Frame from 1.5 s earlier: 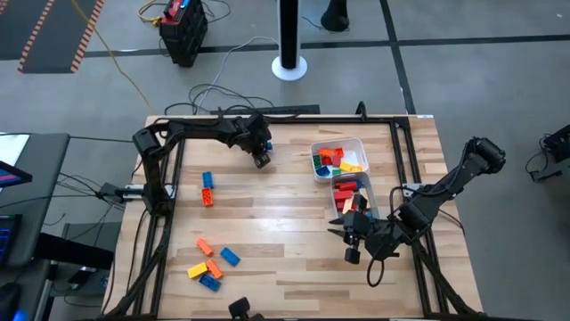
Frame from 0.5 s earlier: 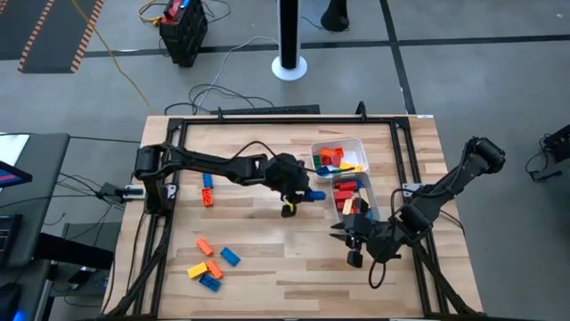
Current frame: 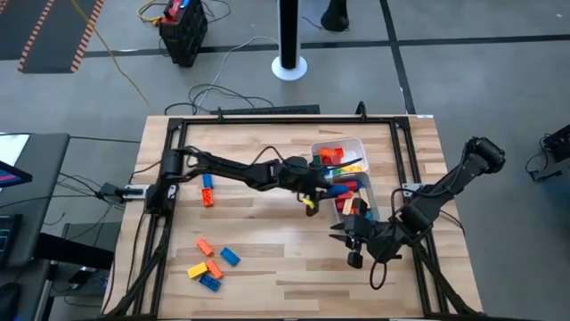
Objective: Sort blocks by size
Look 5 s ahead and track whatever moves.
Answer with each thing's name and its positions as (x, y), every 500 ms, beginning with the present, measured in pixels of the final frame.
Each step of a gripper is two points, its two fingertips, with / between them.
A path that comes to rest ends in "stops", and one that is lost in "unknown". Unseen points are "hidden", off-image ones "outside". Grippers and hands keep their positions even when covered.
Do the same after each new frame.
blue block: (338, 190) (340, 195) (343, 200) stops
blue block: (230, 257) (230, 257) (230, 257) (230, 257) hidden hidden hidden hidden hidden hidden (268, 231)
robot's left gripper: (338, 190)/(338, 196) (341, 188)/(341, 199) (304, 192)/(304, 201) (248, 235)/(246, 243) (227, 258)/(225, 267) (233, 249)/(229, 264) (227, 245)/(223, 259) (232, 247)/(227, 261) (231, 248)/(228, 256) (243, 228)/(242, 236) (270, 223)/(270, 232)
robot's right gripper: (329, 236)/(330, 228) (330, 236)/(331, 229) (336, 239)/(337, 232) (321, 232)/(323, 225) (298, 238)/(299, 231) (298, 237)/(300, 227) (299, 240)/(301, 229) (299, 240)/(301, 229) (299, 240)/(301, 229) (314, 238)/(316, 226) (286, 236)/(288, 220)

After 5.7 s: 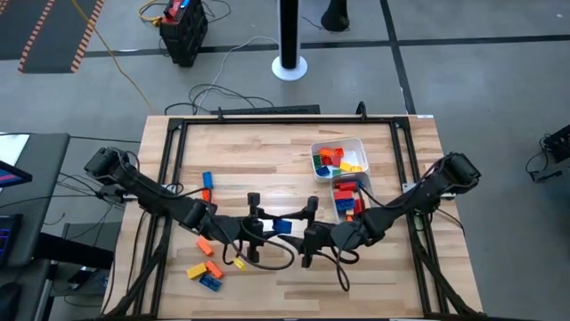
blue block: (282, 226) (288, 219) (341, 207) hidden hidden hidden hidden hidden hidden hidden hidden
blue block: (208, 180) (208, 180) (208, 180) hidden hidden hidden hidden (236, 183) (238, 184) (240, 187) hidden
robot's left gripper: (283, 219)/(283, 228) (279, 208)/(280, 224) (235, 212)/(237, 228) (227, 182)/(233, 195) (207, 170)/(217, 179) (207, 175)/(217, 183) (234, 174)/(242, 182) (224, 178)/(234, 186) (222, 165)/(232, 173) (243, 165)/(250, 176) (239, 182)/(247, 193)
robot's right gripper: (278, 235)/(281, 215) (281, 223)/(283, 213) (338, 196)/(344, 188) (345, 191)/(356, 181) (331, 181)/(341, 170) (330, 185)/(340, 174) (330, 185)/(340, 173) (328, 186)/(338, 174) stops

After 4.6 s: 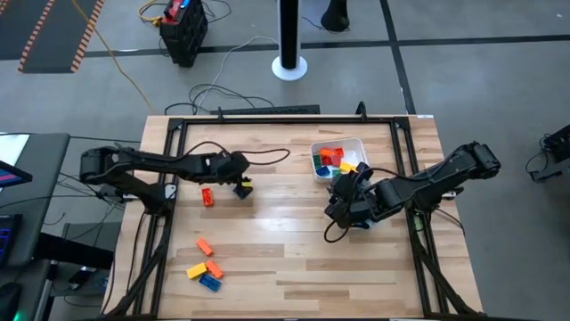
blue block: (240, 188) hidden hidden (284, 196) (324, 188) (344, 183) stops
robot's left gripper: (244, 170)/(251, 180) (238, 182)/(246, 193) (246, 184)/(249, 190) (283, 192)/(284, 200) (322, 189)/(323, 196) (347, 178)/(349, 190) (316, 192)/(317, 207) (248, 223)/(248, 238) (205, 197)/(214, 207) (199, 191)/(209, 198) (221, 194)/(229, 202)
robot's right gripper: (327, 187)/(336, 174) (325, 188)/(335, 175) (330, 196)/(338, 183) (321, 206)/(330, 193) (332, 209)/(341, 195) (337, 213)/(345, 199) (344, 226)/(352, 211) (324, 225)/(333, 210) (312, 222)/(319, 207) (308, 220)/(314, 205) (307, 221)/(314, 206)

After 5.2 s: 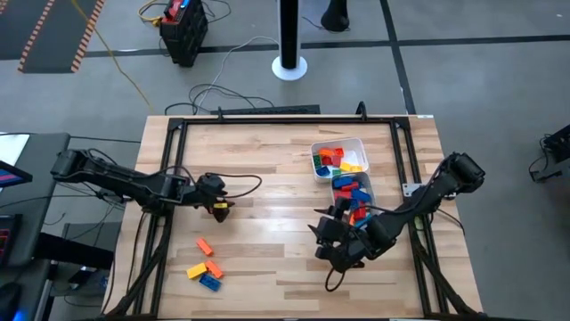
wide red-orange block: hidden hidden hidden hidden hidden hidden (320, 199) (342, 191) stops
robot's left gripper: (228, 194)/(235, 203) (215, 187)/(223, 196) (215, 193)/(222, 203) (214, 199)/(220, 209) (216, 201)/(219, 207) (261, 194)/(264, 201) (324, 197)/(325, 204) (344, 186)/(345, 199) (309, 201)/(308, 215) (219, 244)/(221, 258) (206, 238)/(205, 253)
robot's right gripper: (308, 223)/(314, 208) (308, 224)/(314, 209) (308, 226)/(314, 211) (308, 226)/(314, 211) (308, 226)/(315, 211) (326, 232)/(333, 217) (338, 234)/(346, 221) (342, 234)/(350, 221) (344, 239)/(351, 225) (333, 234)/(340, 220) (322, 224)/(329, 210)

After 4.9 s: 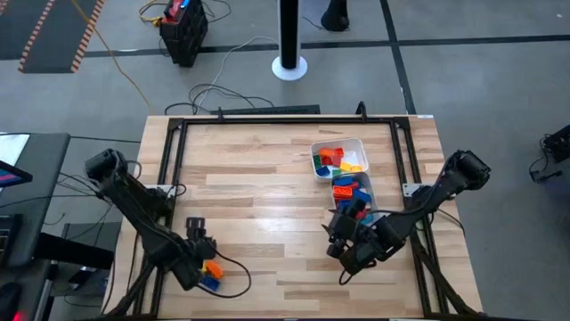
narrow orange block: hidden (205, 247) hidden hidden hidden (308, 182) (331, 180) (345, 180) (346, 185) (348, 190) (348, 193)
robot's left gripper: (206, 239)/(204, 253) (203, 241)/(199, 255) (205, 238)/(202, 247) (220, 230)/(219, 234) (280, 209)/(280, 215) (313, 181)/(314, 186) (342, 177)/(344, 182) (348, 177)/(349, 187) (313, 195)/(311, 207) (240, 242)/(239, 255) (216, 262)/(214, 275)
robot's right gripper: (322, 226)/(329, 211) (322, 225)/(329, 210) (322, 228)/(328, 214) (324, 228)/(331, 214) (338, 216)/(348, 203) (338, 213)/(348, 200) (339, 213)/(349, 200) (340, 216)/(351, 203) (342, 220)/(351, 206) (340, 220)/(350, 206) (337, 214)/(348, 201)

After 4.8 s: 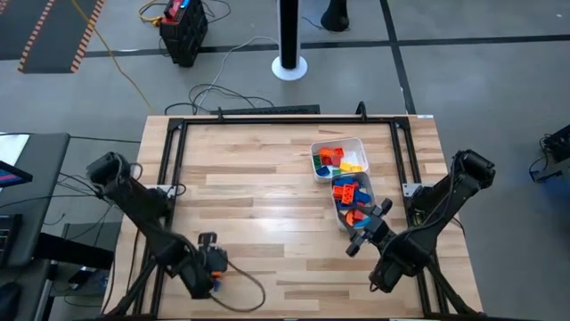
narrow orange block: (214, 268) hidden hidden hidden hidden hidden (308, 184) (332, 179) (342, 179) stops
robot's left gripper: (221, 261)/(220, 274) (214, 262)/(211, 276) (213, 255)/(209, 268) (221, 261)/(217, 270) (228, 255)/(226, 260) (282, 219)/(282, 225) (303, 179)/(303, 184) (334, 177)/(334, 182) (342, 176)/(343, 185) (309, 208)/(307, 220) (253, 234)/(251, 247)
robot's right gripper: (339, 216)/(349, 203) (336, 211)/(347, 198) (336, 211)/(347, 198) (336, 211)/(347, 198) (336, 211)/(347, 198) (342, 213)/(352, 199) (340, 209)/(351, 195) (341, 209)/(352, 196) (341, 211)/(352, 197) (342, 215)/(353, 201) (336, 243)/(342, 226)

